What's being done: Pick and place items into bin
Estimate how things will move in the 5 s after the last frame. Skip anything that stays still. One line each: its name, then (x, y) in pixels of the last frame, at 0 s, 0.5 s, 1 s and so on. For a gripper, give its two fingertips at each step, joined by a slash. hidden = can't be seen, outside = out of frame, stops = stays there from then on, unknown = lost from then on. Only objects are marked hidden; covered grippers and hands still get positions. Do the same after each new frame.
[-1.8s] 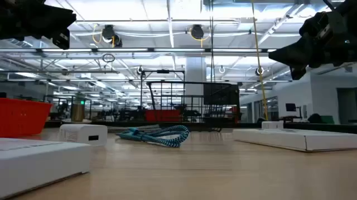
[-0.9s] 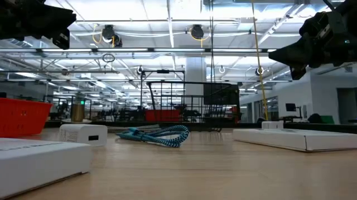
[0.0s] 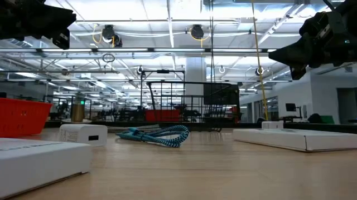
robot's left gripper: (76, 15)/(72, 12) (76, 15)/(72, 12) (80, 13)/(77, 10) (82, 8)/(79, 5) (82, 8)/(80, 4) (84, 14)/(82, 10) (83, 16)/(81, 12) (86, 18)/(84, 14) (87, 20)/(85, 16) (87, 23)/(85, 19) (87, 27)/(86, 24)
robot's right gripper: (273, 64)/(273, 64) (273, 62)/(273, 63) (273, 55)/(273, 56) (270, 58)/(270, 58) (266, 72)/(267, 74) (238, 39)/(243, 50) (243, 68)/(251, 72) (266, 92)/(279, 92) (267, 103)/(280, 102) (268, 121)/(282, 119) (271, 129)/(285, 126)

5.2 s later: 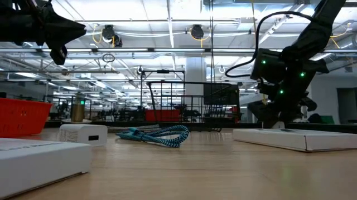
small white charger cube: (274, 127) (271, 114) (239, 101) (207, 88) (182, 84) (181, 106) (176, 115) (175, 121) (176, 123) stops
robot's right gripper: (273, 129)/(283, 126) (266, 113)/(275, 111) (222, 58)/(230, 61) (188, 58)/(195, 59) (177, 89)/(185, 90) (176, 104)/(184, 106) (173, 118)/(181, 118) (169, 116)/(179, 116) (163, 83)/(172, 83) (141, 52)/(150, 56) (99, 59)/(115, 66)

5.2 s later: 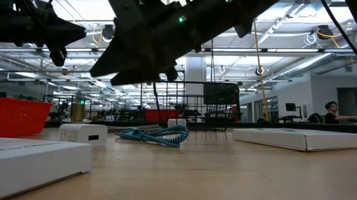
white USB power adapter: (83, 135) (83, 135) (84, 135) (88, 134) (93, 117) (112, 69) (169, 29) (191, 79) (189, 97) (187, 116) (186, 123)
robot's left gripper: (87, 33)/(86, 29) (85, 35)/(84, 31) (85, 35)/(84, 31) (85, 37)/(83, 33) (85, 40)/(83, 36) (85, 39)/(83, 36) (84, 40)/(83, 36) (85, 40)/(83, 36) (87, 42)/(86, 38) (87, 38)/(86, 35) (92, 40)/(90, 34)
robot's right gripper: (91, 74)/(111, 83) (80, 70)/(106, 83) (76, 117)/(104, 120) (70, 137)/(101, 137) (78, 143)/(97, 143) (101, 62)/(115, 64) (168, 28)/(177, 28) (186, 84)/(193, 84) (178, 101)/(185, 101) (176, 106)/(184, 106) (161, 64)/(169, 67)

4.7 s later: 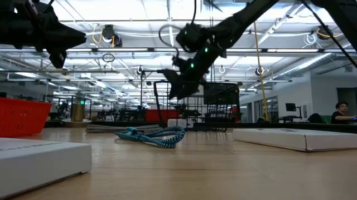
black and white braided cable: (123, 129) (123, 129) (123, 129) (124, 129) (127, 129) (130, 128) (121, 108) (99, 80) (55, 65) (24, 79) (23, 89)
robot's left gripper: (87, 38)/(86, 35) (100, 42)/(97, 29) (116, 73)/(118, 65) (117, 113)/(120, 112) (117, 132)/(119, 134) (125, 129)/(125, 129) (127, 110)/(127, 110) (95, 84)/(95, 84) (40, 43)/(40, 43) outside outside
robot's right gripper: (171, 94)/(179, 95) (149, 36)/(157, 43) outside outside outside outside outside outside outside outside outside

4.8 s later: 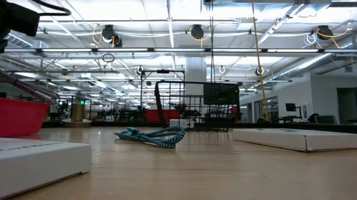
black and white braided cable: (23, 87) (23, 91) (23, 96) (23, 97) (24, 98) (28, 100) (30, 103) (19, 106) stops
robot's left gripper: outside outside outside outside (15, 92)/outside (11, 105)/outside (1, 109)/(1, 109) outside (51, 78)/(48, 76) (122, 73)/(114, 71) (150, 104)/(138, 108)

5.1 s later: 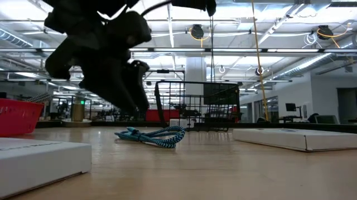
blue braided cable: (152, 137) (163, 136) (135, 103) (107, 69) hidden (8, 96) hidden hidden hidden hidden hidden
robot's left gripper: (149, 111)/(136, 114) (156, 138)/(146, 143) (155, 114)/(154, 114) (105, 74)/(106, 73) (23, 66)/(24, 65) outside outside (76, 36)/(83, 26) (120, 44)/(126, 37) (153, 54)/(159, 48) (196, 105)/(196, 105)
robot's right gripper: outside outside outside outside outside outside outside outside (197, 35)/(199, 46) (232, 86)/(233, 88) (287, 114)/(287, 114)

